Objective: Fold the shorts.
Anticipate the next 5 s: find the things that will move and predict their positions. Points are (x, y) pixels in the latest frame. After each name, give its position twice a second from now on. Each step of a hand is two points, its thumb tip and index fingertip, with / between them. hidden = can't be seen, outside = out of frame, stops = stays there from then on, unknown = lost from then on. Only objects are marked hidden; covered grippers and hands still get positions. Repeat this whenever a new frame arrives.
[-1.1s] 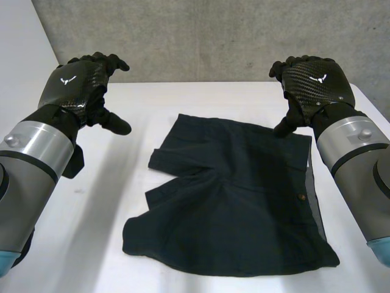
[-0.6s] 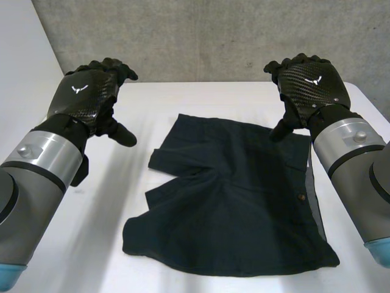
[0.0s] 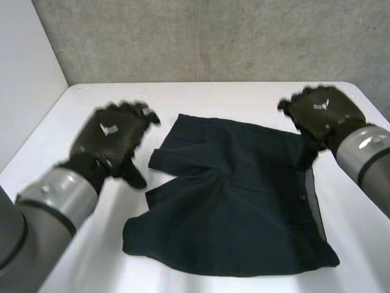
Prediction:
dark green shorts: (235, 200) (235, 200) (235, 196) (235, 192) (240, 189) (249, 172) (250, 166) (249, 167) (249, 167) (248, 167) (245, 166)
left robot hand: (144, 186)/(159, 123) (155, 267)/(173, 213) (151, 268)/(167, 228) (144, 246)/(158, 215) (151, 209)/(168, 181) (186, 141)/(200, 119) (190, 131)/(207, 97) (178, 154)/(194, 112) (168, 171)/(180, 128) (163, 164)/(176, 111) (166, 163)/(179, 108)
right robot hand: (301, 168)/(279, 108) (317, 251)/(286, 199) (316, 258)/(294, 217) (316, 240)/(303, 211) (331, 220)/(317, 195) (328, 161)/(317, 141) (325, 149)/(312, 123) (326, 186)/(317, 148) (325, 211)/(321, 167) (328, 211)/(323, 164) (319, 209)/(314, 170)

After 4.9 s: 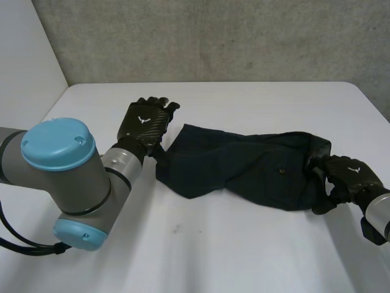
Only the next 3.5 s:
dark green shorts: (245, 167) (247, 165) (248, 165) (248, 164) (245, 163) (210, 162) (208, 166) (205, 166)
left robot hand: (165, 161)/(179, 106) (166, 166)/(178, 108) (165, 165)/(177, 105) (165, 169)/(177, 109) (163, 165)/(175, 107) (158, 157)/(168, 96) (156, 130)/(163, 68) (171, 169)/(177, 118)
right robot hand: (315, 211)/(308, 166) (342, 194)/(341, 173) (355, 182)/(353, 169) (333, 194)/(328, 176) (318, 175)/(309, 158) (179, 167)/(168, 150) (207, 154)/(185, 102) (224, 168)/(209, 124)

